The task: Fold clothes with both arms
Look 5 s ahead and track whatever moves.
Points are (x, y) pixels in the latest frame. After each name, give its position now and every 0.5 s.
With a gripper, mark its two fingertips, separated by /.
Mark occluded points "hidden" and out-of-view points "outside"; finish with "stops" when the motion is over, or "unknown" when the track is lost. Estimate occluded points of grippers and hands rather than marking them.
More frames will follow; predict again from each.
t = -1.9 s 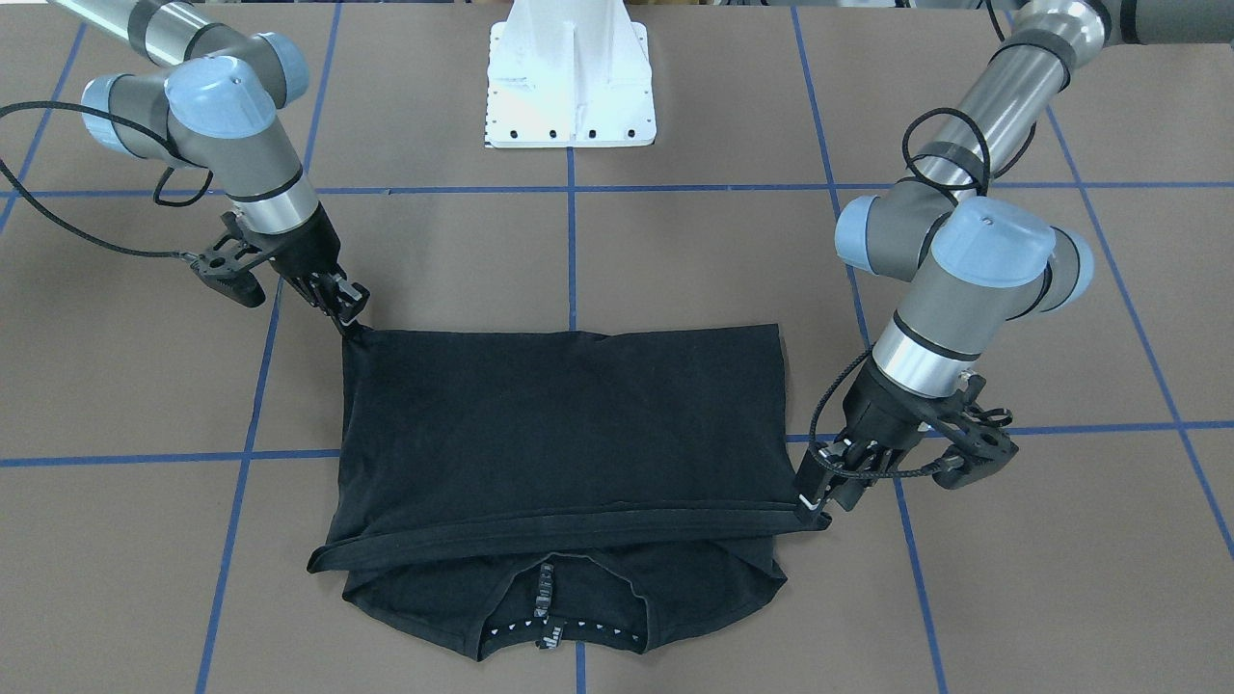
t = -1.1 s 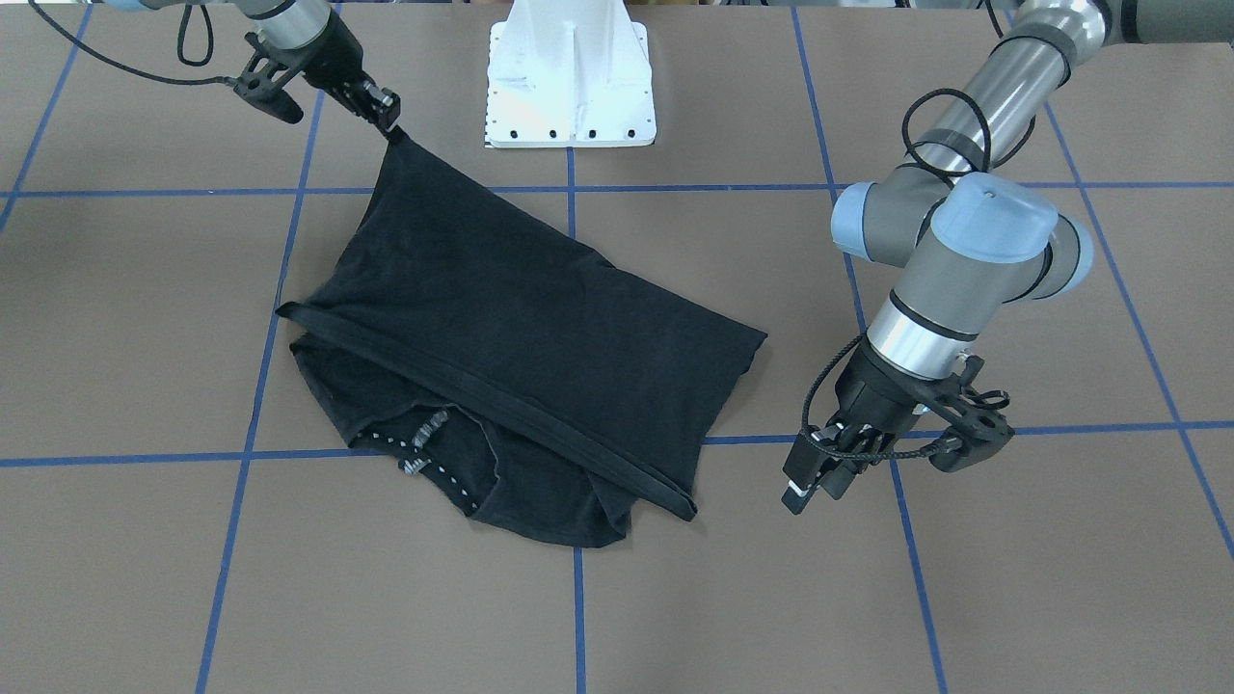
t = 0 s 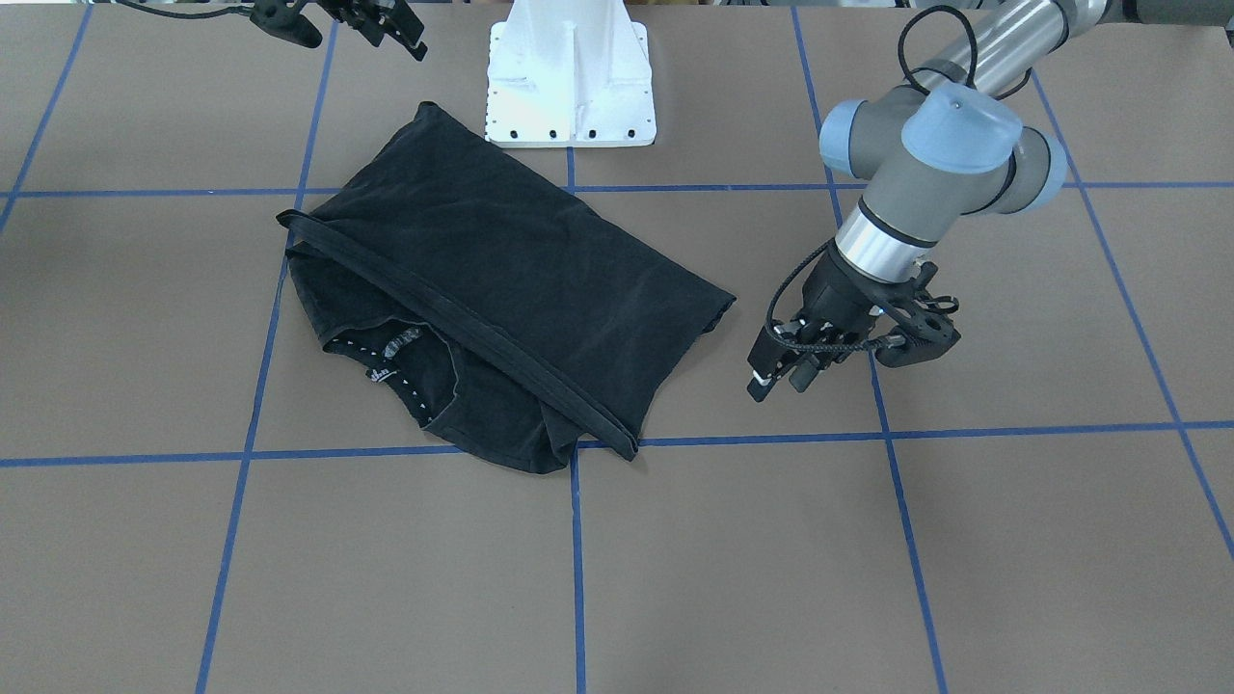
black T-shirt: (492, 293) (492, 293) (492, 293) (492, 293) (492, 293) (492, 293) (505, 317) (521, 352) (538, 415) (542, 428) (542, 428)
robot's left gripper: (793, 394)/(755, 402) (754, 314)/(700, 321) (746, 269)/(694, 276) (737, 276)/(690, 282) (733, 290)/(690, 296) (729, 302)/(699, 307) (720, 317)/(719, 318) (724, 432)/(722, 432) (686, 579)/(684, 579) (689, 618)/(635, 620) (740, 555)/(668, 548)
robot's right gripper: (422, 57)/(383, 45) (419, 90)/(372, 71) (444, 113)/(394, 92) (448, 116)/(397, 95) (448, 115)/(398, 94) (447, 113)/(397, 92) (447, 113)/(397, 92) (441, 119)/(392, 97) (438, 126)/(389, 104) (447, 152)/(398, 129) (460, 176)/(403, 166)

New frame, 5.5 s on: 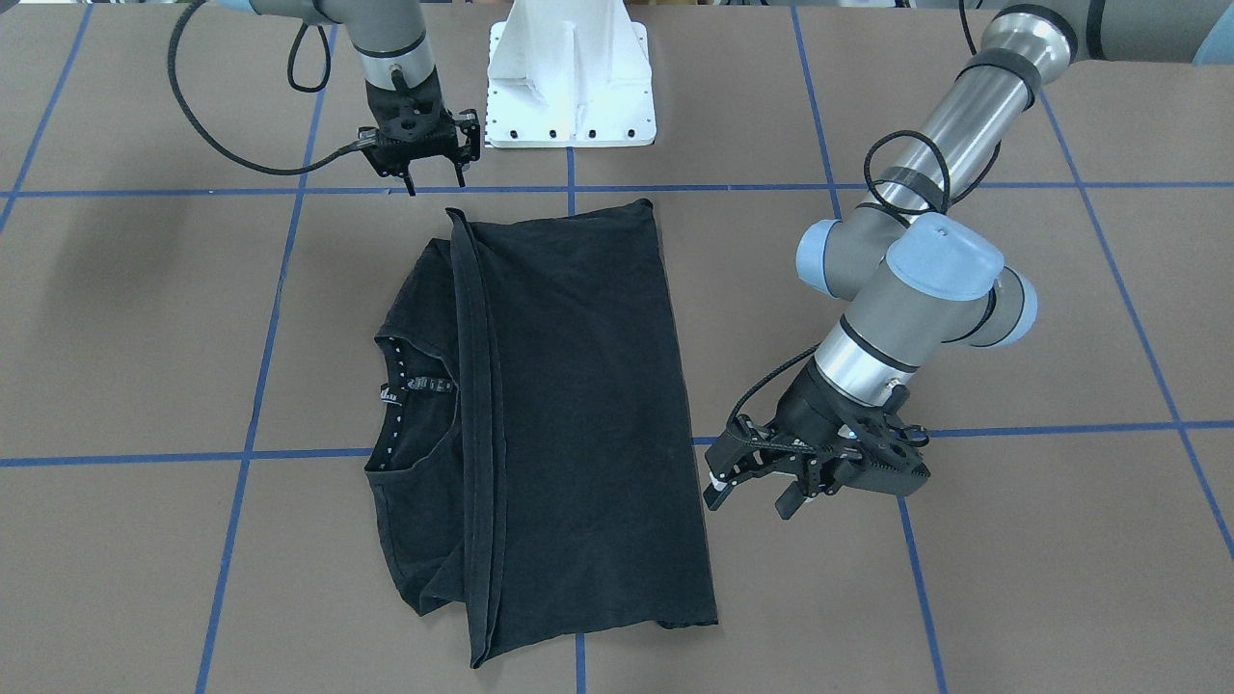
black T-shirt: (542, 428) (542, 428) (542, 428) (538, 423) (533, 418) (528, 412) stops
robot's right gripper: (460, 184)/(415, 192) (466, 214)/(443, 222) (472, 223)/(446, 233) (459, 229)/(459, 229) (456, 228)/(456, 228) (409, 221)/(409, 221) (418, 215)/(401, 215) (441, 225)/(401, 212) (443, 242)/(413, 224) (438, 245)/(406, 225) (433, 247)/(392, 220)

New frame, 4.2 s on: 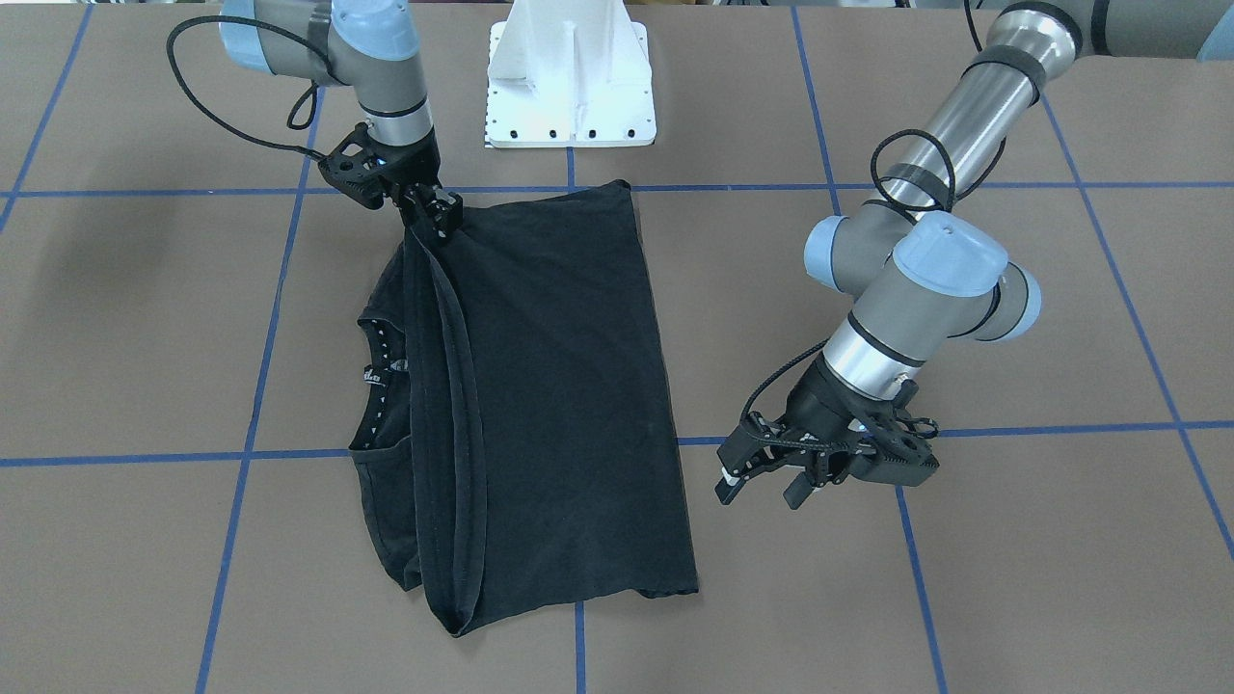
black T-shirt: (524, 409) (524, 409) (524, 408) (522, 405) (519, 401) (517, 397) (517, 390) stops
robot's left gripper: (784, 506)/(721, 500) (784, 505)/(720, 500) (783, 505)/(720, 499) (784, 506)/(720, 500) (786, 505)/(722, 500) (788, 504)/(725, 499) (799, 447)/(743, 441) (726, 286)/(687, 281) (683, 217)/(644, 219) (651, 200)/(613, 205) (634, 185)/(606, 189)
robot's right gripper: (442, 244)/(413, 225) (431, 246)/(397, 224) (436, 249)/(394, 222) (434, 249)/(402, 228) (425, 245)/(411, 236) (422, 237)/(419, 235) (426, 224)/(424, 222) (429, 215)/(426, 213) stops

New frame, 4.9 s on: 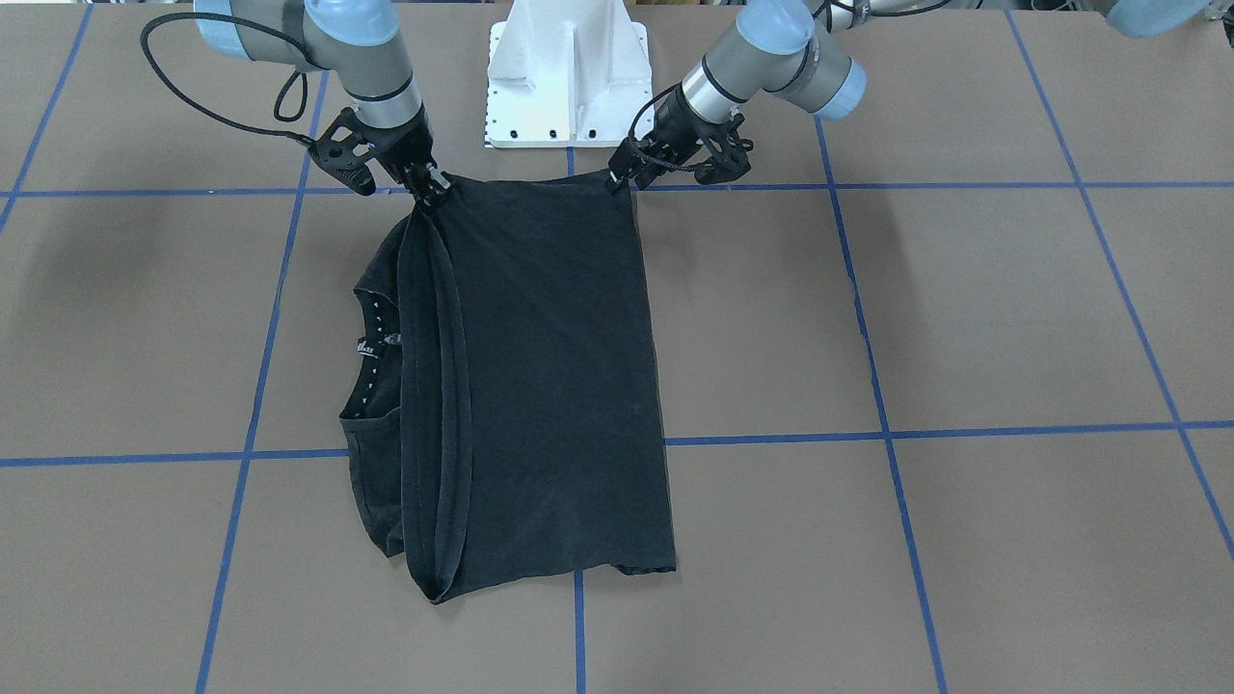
black T-shirt: (517, 382) (517, 382) (517, 382) (516, 404) (516, 432) (515, 459) (508, 474) (500, 486) stops
robot's left gripper: (637, 186)/(606, 190) (629, 183)/(605, 186) (613, 180)/(612, 180) (608, 170)/(607, 170) (617, 263)/(616, 263) (634, 393)/(633, 394) (678, 491)/(657, 499) (717, 500)/(657, 521) (770, 484)/(700, 483) (943, 416)/(871, 396) (1129, 364)/(1048, 337)
robot's right gripper: (430, 211)/(428, 209) (431, 211)/(429, 209) (431, 211)/(429, 209) (421, 208)/(419, 207) (386, 288)/(384, 286) (395, 429)/(392, 426) (395, 556)/(383, 543) (407, 610)/(355, 560) (334, 598)/(266, 554) (71, 554)/outside outside

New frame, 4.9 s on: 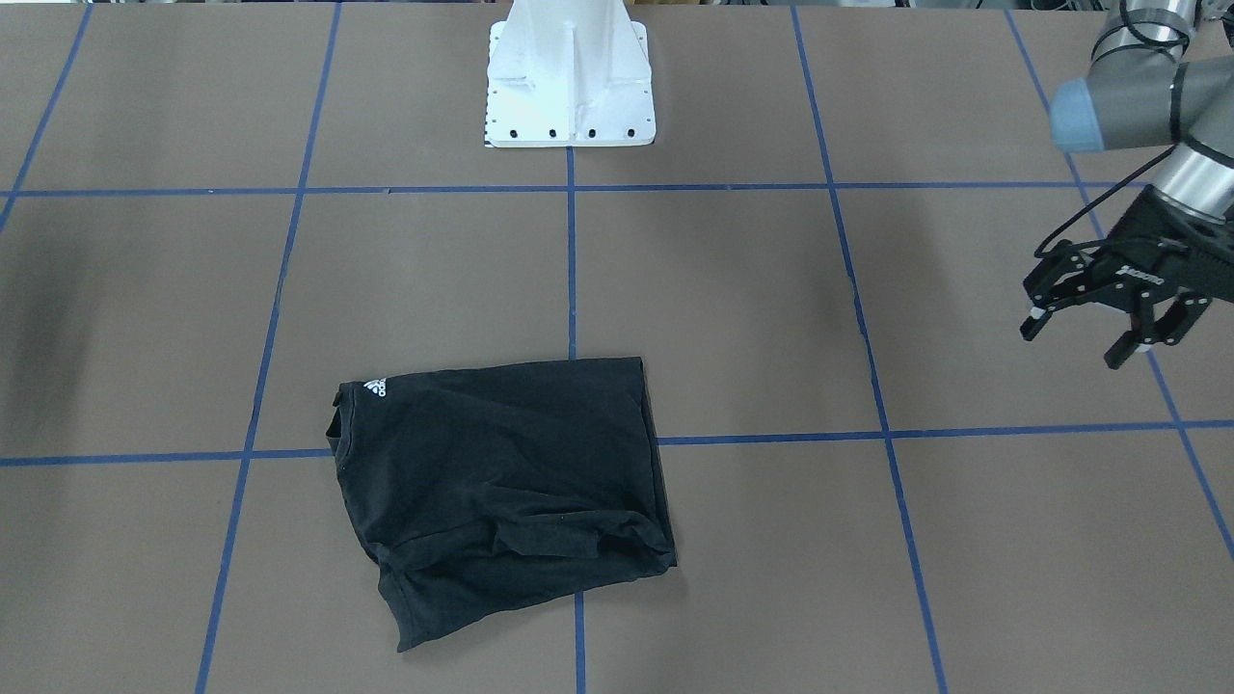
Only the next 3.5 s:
robot's left gripper: (1105, 368)/(1027, 341) (1232, 346)/(1147, 319) outside/(1162, 323) outside/(1168, 318) outside outside outside outside

